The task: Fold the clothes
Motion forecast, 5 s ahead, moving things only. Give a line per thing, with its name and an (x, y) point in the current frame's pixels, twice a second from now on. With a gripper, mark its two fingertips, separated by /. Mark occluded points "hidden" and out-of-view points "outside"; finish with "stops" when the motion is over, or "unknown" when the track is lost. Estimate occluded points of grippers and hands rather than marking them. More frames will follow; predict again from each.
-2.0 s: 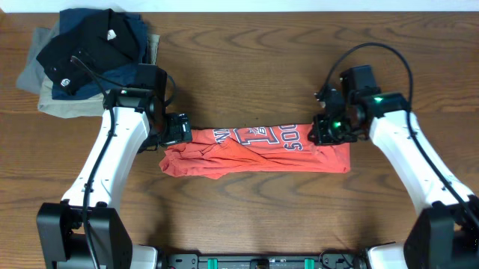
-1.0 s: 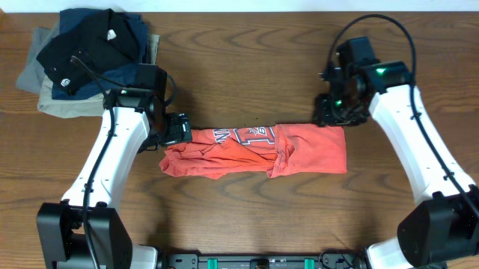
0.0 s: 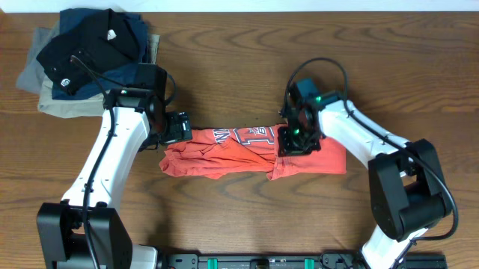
red printed T-shirt: (254, 151) (254, 151) (255, 151) (252, 151) (237, 150) (222, 142) (244, 146) (266, 149) (275, 152) (280, 152) (280, 151)
robot's left gripper: (150, 142)/(186, 135) (140, 136)/(174, 125) (160, 144)/(184, 133) (189, 148)/(205, 142) (183, 153)/(184, 153) (161, 127)/(162, 127) (227, 121)/(228, 121) (274, 137)/(275, 137) (292, 144)/(294, 144) (291, 143)/(311, 146) (235, 125)/(258, 122)
robot's right gripper: (279, 154)/(286, 155) (315, 107)/(351, 112) (335, 106)/(372, 114) (335, 106)/(372, 114) (336, 107)/(372, 115) (326, 120)/(360, 128) (313, 135)/(344, 144) (312, 135)/(342, 144) (312, 135)/(342, 144) (329, 130)/(360, 142) (343, 111)/(374, 125)

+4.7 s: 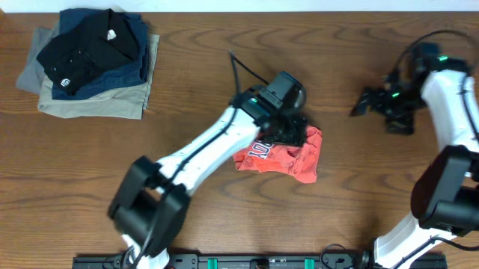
red printed T-shirt: (280, 152) (280, 150) (280, 148) (284, 150) (292, 152) (292, 152) (297, 149) stops
robot's left gripper: (286, 137)/(307, 140) (206, 127)/(232, 122) (194, 126)/(222, 121) stops
robot's right gripper: (354, 113)/(386, 129) (319, 117)/(351, 125) (290, 145)/(322, 147) (325, 157)/(361, 161) (323, 119)/(360, 124) (321, 132)/(332, 133) (330, 128)/(336, 129) (333, 124)/(370, 130) (306, 143)/(306, 143) (313, 176)/(313, 176) (311, 131)/(311, 131)

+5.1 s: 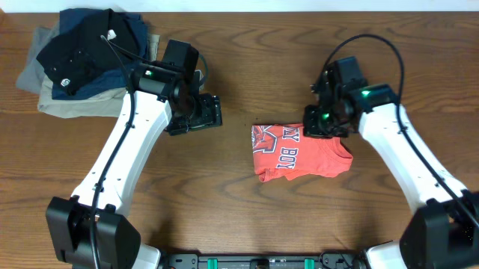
robot's left gripper: (194, 126)/(222, 121) (194, 126)/(222, 122) (194, 126)/(222, 121) (194, 126)/(222, 121) (194, 126)/(222, 121) (194, 124)/(222, 120) (194, 130)/(222, 126) (201, 134)/(234, 129) (243, 150)/(269, 149) (263, 159)/(288, 157) (268, 158)/(269, 157)
robot's right gripper: (305, 131)/(305, 131) (275, 172)/(275, 172) (305, 137)/(315, 138) (339, 154)/(343, 155) (359, 161)/(359, 161) (346, 124)/(346, 124) (331, 140)/(331, 140) (342, 91)/(379, 101) (380, 84)/(417, 101) (380, 90)/(418, 107) (380, 90)/(418, 107)

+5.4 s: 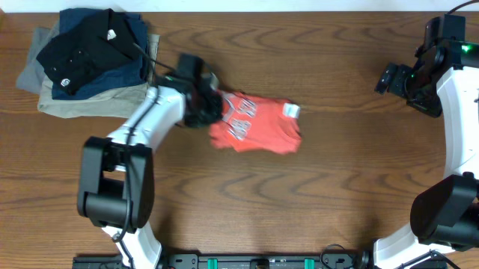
red printed T-shirt: (256, 123) (187, 64) (162, 45) (141, 34) (118, 32) (96, 42) (88, 52) stops
robot's left gripper: (221, 118)/(222, 118) (156, 62)/(157, 62) (132, 43)/(133, 43) (112, 24)/(114, 24) (82, 25)/(83, 24) (51, 52)/(54, 49) (18, 70)/(45, 46) (43, 11)/(48, 7) (71, 53)/(81, 46) (33, 51)/(68, 26) (91, 142)/(129, 120)

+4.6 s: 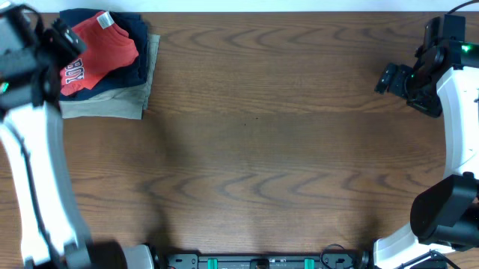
robot's left gripper: (34, 61)/(71, 35) (103, 170)/(141, 148) (109, 197)/(148, 175) (118, 145)/(160, 144) (136, 138)/(176, 147) (133, 147)/(173, 153) (130, 151)/(169, 153) stops
robot's right gripper: (380, 90)/(418, 107) (380, 90)/(418, 107) (380, 90)/(418, 107) (380, 90)/(418, 107) (380, 90)/(418, 107) (380, 90)/(418, 107) (380, 90)/(418, 107) (380, 90)/(418, 107) (380, 90)/(418, 107) (383, 87)/(420, 104) (373, 96)/(414, 108)

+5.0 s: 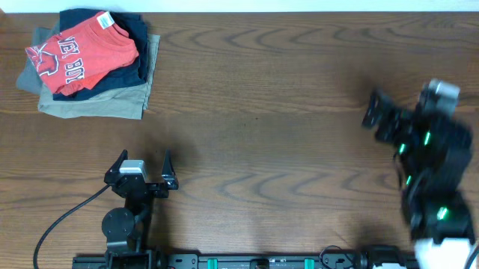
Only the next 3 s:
robot's right gripper: (373, 96)/(414, 108) (358, 147)/(394, 154) (362, 140)/(401, 144) (351, 148)/(389, 150) stops

